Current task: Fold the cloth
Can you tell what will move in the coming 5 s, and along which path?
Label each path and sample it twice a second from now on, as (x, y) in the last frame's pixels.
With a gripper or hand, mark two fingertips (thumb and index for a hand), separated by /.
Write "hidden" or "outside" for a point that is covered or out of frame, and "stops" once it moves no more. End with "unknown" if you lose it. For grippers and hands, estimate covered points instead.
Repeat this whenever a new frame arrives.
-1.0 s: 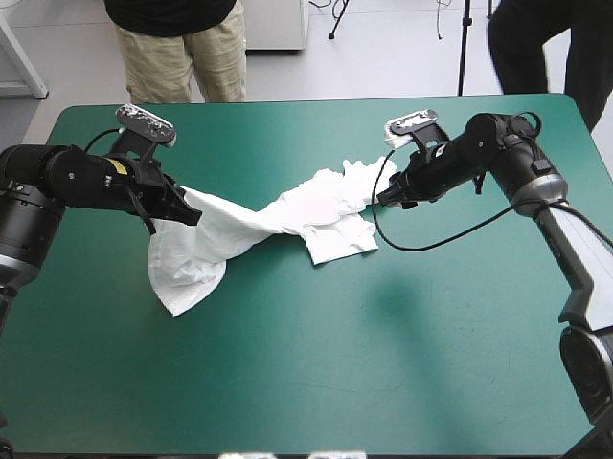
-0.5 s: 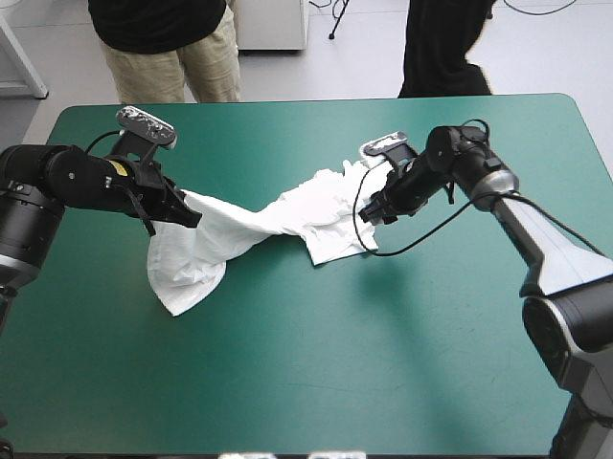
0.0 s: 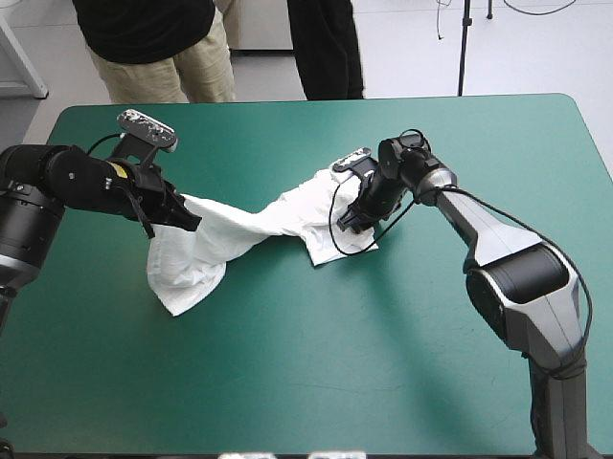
white t-shirt: (264, 228) (264, 228) (264, 202) (265, 178) (276, 174) (280, 185) (275, 225) (294, 221) stops
left gripper: (180, 197)/(183, 201) (180, 197)/(183, 201) (153, 144)/(156, 148) (128, 97)/(132, 102) outside outside (97, 45)/(105, 55) (190, 105)/(207, 118) (217, 172)/(236, 189) (223, 243)/(241, 262) (229, 305)/(247, 326)
right gripper: (352, 222)/(368, 229) (357, 227)/(362, 229) (386, 164)/(391, 167) (412, 108)/(417, 114) outside outside (461, 98)/(471, 103) (435, 140)/(457, 139) (437, 149)/(462, 154) (448, 148)/(475, 161) (457, 146)/(486, 167)

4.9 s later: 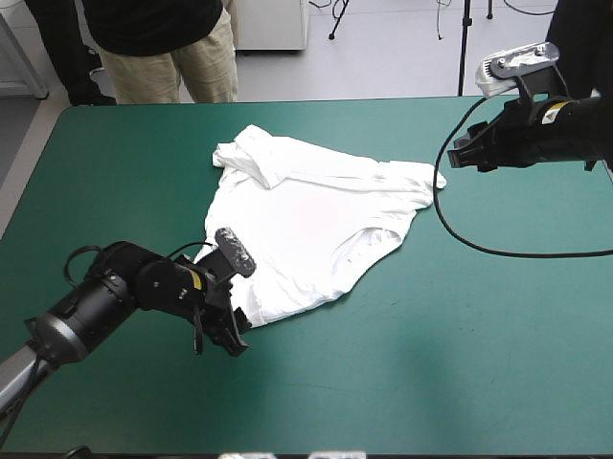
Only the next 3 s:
left gripper: (228, 305)/(245, 327) (239, 301)/(259, 320) (240, 300)/(260, 318) (242, 306)/(251, 314) stops
right gripper: (457, 146)/(486, 167) (457, 146)/(486, 167) (458, 147)/(487, 168) (437, 170)/(461, 175) (416, 194)/(437, 192) (397, 218)/(415, 216) (403, 217)/(408, 217)
hand on the left: outside outside outside (31, 16)/(61, 18) (36, 22)/(69, 24) (47, 24)/(80, 25) (56, 17)/(88, 19)
hand on the right: outside outside outside (258, 19)/(250, 23) (220, 14)/(213, 19) (181, 8)/(176, 13) outside

